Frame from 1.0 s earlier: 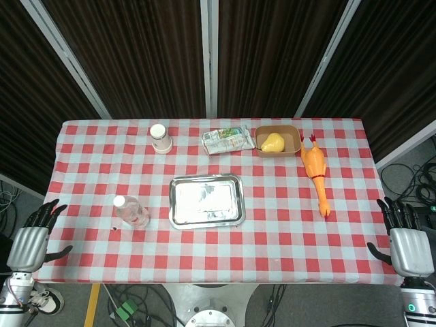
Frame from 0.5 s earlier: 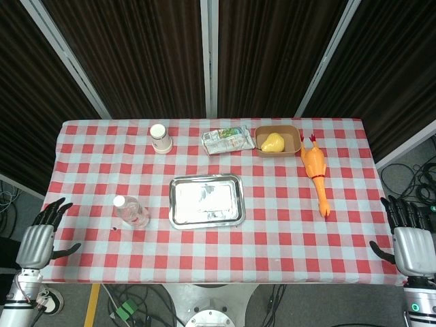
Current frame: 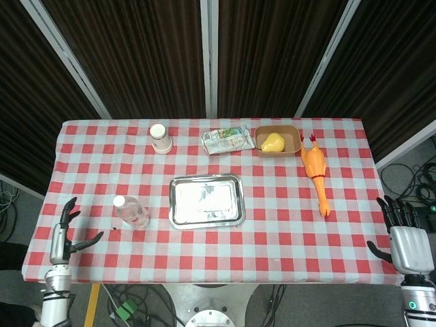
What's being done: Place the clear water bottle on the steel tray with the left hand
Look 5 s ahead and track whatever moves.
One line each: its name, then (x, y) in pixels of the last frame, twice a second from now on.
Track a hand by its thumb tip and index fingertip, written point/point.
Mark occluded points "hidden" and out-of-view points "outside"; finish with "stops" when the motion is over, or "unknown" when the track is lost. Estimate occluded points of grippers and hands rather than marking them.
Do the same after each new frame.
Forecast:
clear water bottle: (131, 211) (131, 211) (131, 210) (131, 212) (130, 191) (132, 179) (133, 183) (147, 178) (140, 174) (164, 191) (184, 199)
left robot hand: (103, 232)/(76, 198) (129, 225)/(106, 193) (143, 219)/(121, 184) (145, 219)/(129, 198) (147, 198)/(130, 175) (149, 188)/(139, 165) (150, 193)/(139, 168) (162, 188)/(154, 165) (155, 185)/(147, 162) (177, 202)/(170, 176) (195, 208)/(189, 182)

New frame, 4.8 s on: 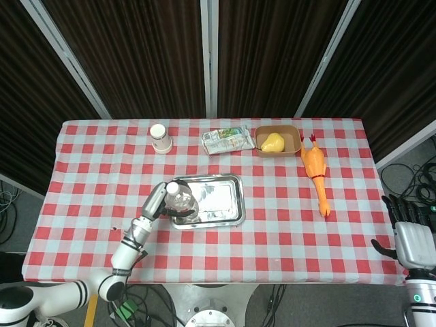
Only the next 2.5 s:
clear water bottle: (183, 200) (187, 198) (188, 195) stops
left robot hand: (194, 211)/(187, 183) (197, 204)/(191, 179) (196, 204)/(194, 171) (187, 196)/(184, 157) (158, 178)/(152, 138) (134, 170)/(128, 131)

